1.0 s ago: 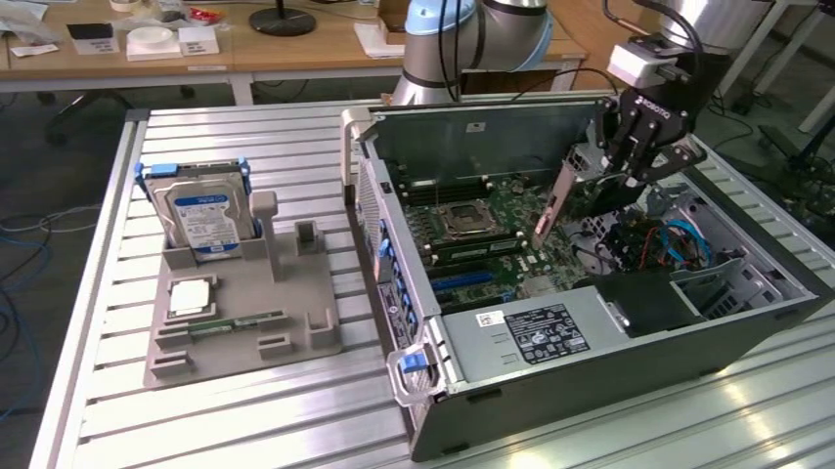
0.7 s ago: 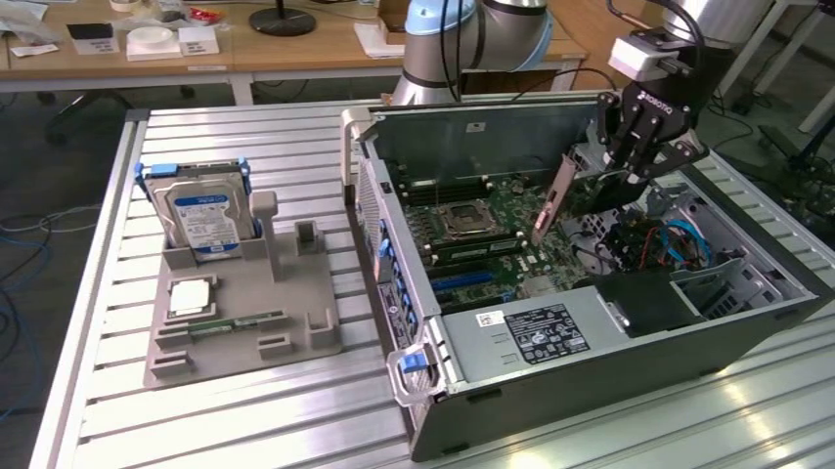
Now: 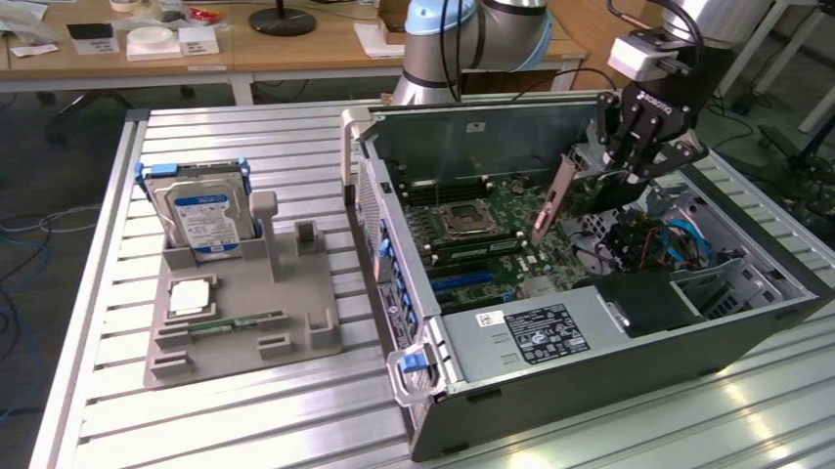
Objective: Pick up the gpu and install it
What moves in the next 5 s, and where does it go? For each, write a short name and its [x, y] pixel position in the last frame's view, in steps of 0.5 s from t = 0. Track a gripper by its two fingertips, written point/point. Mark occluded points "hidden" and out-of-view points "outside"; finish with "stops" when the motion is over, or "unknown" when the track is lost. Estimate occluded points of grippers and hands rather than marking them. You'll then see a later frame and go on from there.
graphics card with metal bracket: [591, 194] [591, 194] [591, 194] [590, 194] [587, 193] [583, 191] [580, 190] [579, 189] stops

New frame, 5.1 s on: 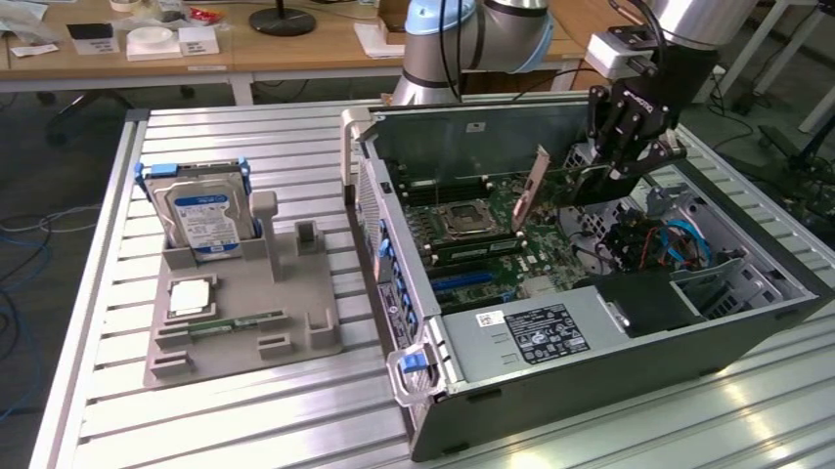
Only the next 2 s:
gripper: [594, 176]/[602, 185] [594, 176]/[602, 185] [590, 178]/[599, 187] [584, 179]/[591, 189] [577, 181]/[584, 190]

